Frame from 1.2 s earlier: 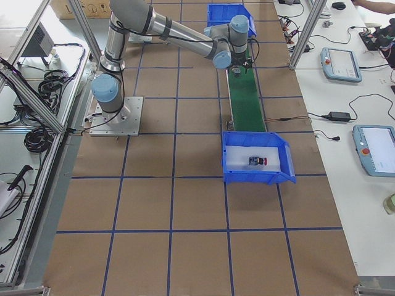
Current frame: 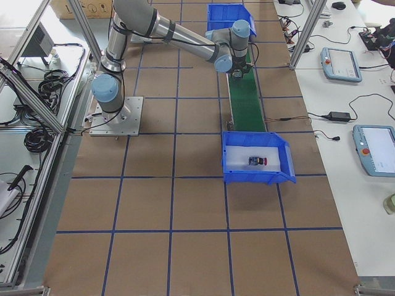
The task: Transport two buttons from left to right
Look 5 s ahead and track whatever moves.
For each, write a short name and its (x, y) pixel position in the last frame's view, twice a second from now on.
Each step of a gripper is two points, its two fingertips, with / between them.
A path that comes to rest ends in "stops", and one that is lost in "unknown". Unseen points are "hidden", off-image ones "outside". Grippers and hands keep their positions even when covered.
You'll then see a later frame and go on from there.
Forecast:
yellow-capped push button: (238, 73) (242, 74) (248, 84) (257, 110) (254, 132) (253, 148) (255, 156) (256, 160) (257, 160) stops
robot's right gripper: (230, 77)/(242, 77) (235, 76)/(242, 76) (247, 87)/(255, 87) (251, 110)/(258, 115) (244, 136)/(246, 144) (246, 146)/(247, 154) (247, 152)/(248, 160) (250, 156)/(251, 164) stops

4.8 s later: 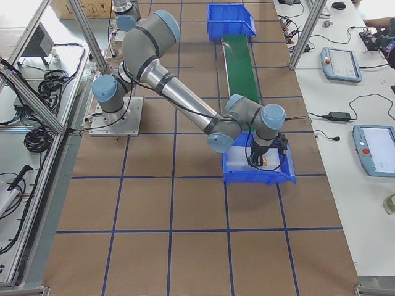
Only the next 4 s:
robot's right gripper: (253, 158)/(253, 166) (254, 157)/(254, 164) (254, 156)/(254, 164) (253, 155)/(255, 165) (259, 149)/(260, 160) (266, 116)/(273, 132) (259, 80)/(268, 93) (237, 56)/(245, 68) (218, 53)/(225, 64)

